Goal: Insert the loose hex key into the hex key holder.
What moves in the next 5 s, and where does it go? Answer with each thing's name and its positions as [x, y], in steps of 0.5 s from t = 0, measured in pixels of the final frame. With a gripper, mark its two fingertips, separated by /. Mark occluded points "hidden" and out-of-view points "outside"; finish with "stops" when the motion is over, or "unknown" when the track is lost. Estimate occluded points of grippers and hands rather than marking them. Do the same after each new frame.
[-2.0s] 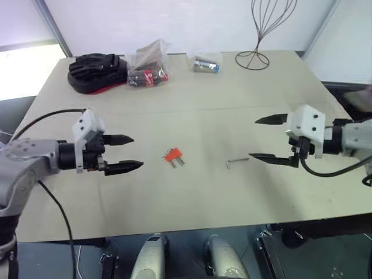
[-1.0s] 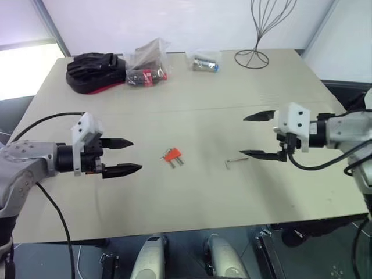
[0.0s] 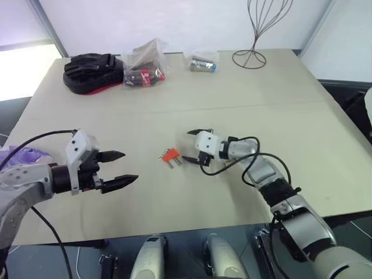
orange hex key holder: [171, 156] [165, 159] [166, 159] [165, 158] [170, 143] [172, 132] [173, 121] [174, 123] [176, 125] [177, 126] [177, 127]
left gripper: [126, 155]/[138, 176] [123, 153]/[136, 174] [123, 152]/[137, 174] [123, 149]/[137, 171] [134, 136]/[146, 158] [151, 122]/[161, 144] [168, 107]/[176, 129] [170, 113]/[176, 131] [172, 117]/[176, 129] [174, 121]/[177, 127] [174, 123]/[177, 128]
right gripper: [187, 133]/[182, 157] [171, 142]/[166, 167] [174, 144]/[167, 167] [170, 152]/[167, 164] [176, 138]/[175, 148] [178, 126]/[179, 136] [180, 115]/[182, 124] [182, 116]/[185, 129] [185, 117]/[189, 136] [189, 117]/[194, 142] [229, 130]/[235, 158]

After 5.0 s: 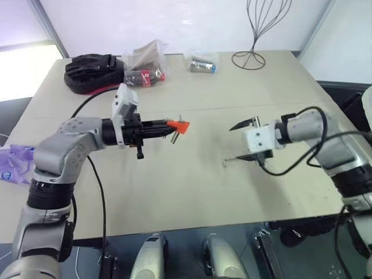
orange hex key holder: [177, 127] [177, 129] [176, 128] [176, 124] [180, 111] [185, 99] [189, 91] [190, 89] [190, 87] stops
silver hex key: [232, 160] [234, 160] [231, 156] [214, 94] [209, 72] [197, 63] [189, 57] [192, 56] [196, 54] stops
left gripper: [174, 123]/[177, 128] [174, 124]/[177, 131] [171, 124]/[174, 130] [172, 120]/[176, 126] [176, 107]/[180, 113] [181, 96]/[185, 101] [185, 89]/[190, 94] [186, 86]/[190, 91] [186, 84]/[191, 89] stops
right gripper: [229, 130]/[235, 158] [228, 143]/[233, 166] [228, 153]/[227, 157] [215, 88]/[213, 90] [211, 64]/[208, 66] [198, 55]/[194, 57] [190, 49]/[186, 51] [194, 47]/[190, 49] [198, 46]/[194, 48] stops

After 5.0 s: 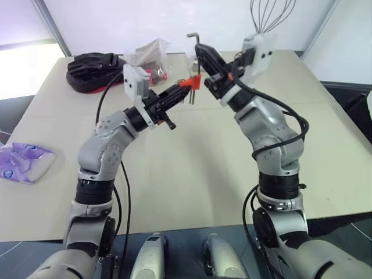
orange hex key holder: [190, 85] [189, 84] [190, 83] [191, 82] [191, 81] [191, 81] [190, 80] [190, 80] [189, 80] [188, 79] [186, 70]
silver hex key: [198, 52] [196, 52] [196, 52] [197, 50] [198, 49] [198, 49] [198, 49] [198, 49] [197, 49] [204, 41] [218, 22]
left gripper: [187, 83]/[191, 87] [186, 82]/[191, 86] [187, 80]/[192, 83] [187, 79]/[192, 83] [187, 78]/[192, 82] [187, 78]/[192, 81] [186, 78]/[191, 81] [186, 77]/[191, 80] [185, 77]/[190, 80] [185, 76]/[190, 79] [182, 68]/[188, 70]
right gripper: [199, 44]/[195, 45] [197, 44]/[193, 46] [197, 44]/[193, 45] [198, 42]/[194, 44] [199, 41]/[195, 42] [199, 40]/[195, 42] [200, 40]/[196, 42] [200, 40]/[196, 42] [198, 40]/[194, 42] [206, 33]/[202, 34] [222, 14]/[218, 14]

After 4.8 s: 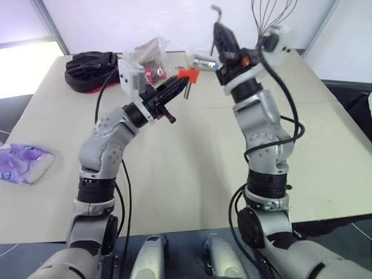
orange hex key holder: [188, 78] [184, 58] [191, 55] [191, 54] [190, 53] [189, 51] [190, 51] [190, 51] [191, 51] [191, 51] [203, 95]
silver hex key: [216, 28] [221, 12] [212, 8] [209, 8] [208, 9] [206, 10] [206, 17] [204, 25] [203, 33] [197, 54] [207, 99]
left gripper: [184, 75]/[189, 77] [180, 56]/[185, 58] [186, 53]/[192, 55] [186, 53]/[192, 55] [185, 51]/[191, 53] [185, 50]/[191, 51] [185, 50]/[191, 51] [186, 50]/[192, 51] [187, 50]/[192, 51] [187, 50]/[192, 51] [199, 94]/[203, 96]
right gripper: [219, 23]/[215, 23] [227, 2]/[223, 2] [217, 0]/[213, 0] [214, 0]/[210, 0] [212, 0]/[208, 0] [211, 0]/[207, 0] [210, 7]/[206, 7] [209, 15]/[204, 16] [208, 24]/[203, 25] [215, 26]/[187, 27] [256, 59]/[229, 69]

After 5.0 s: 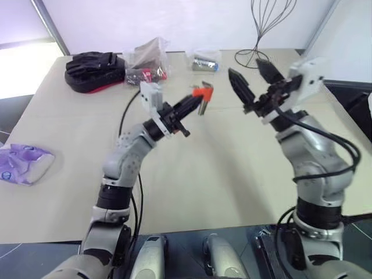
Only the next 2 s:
orange hex key holder: [203, 95] [227, 135] [219, 159] stops
silver hex key: [207, 99] [230, 138] [223, 162] stops
left gripper: [199, 94]/[203, 96] [223, 133]/[227, 135] [216, 155]/[220, 158] [181, 134]/[198, 139] [178, 101]/[192, 121]
right gripper: [256, 59]/[229, 69] [286, 63]/[255, 72] [286, 65]/[253, 74] [277, 72]/[246, 84] [268, 145]/[255, 169]

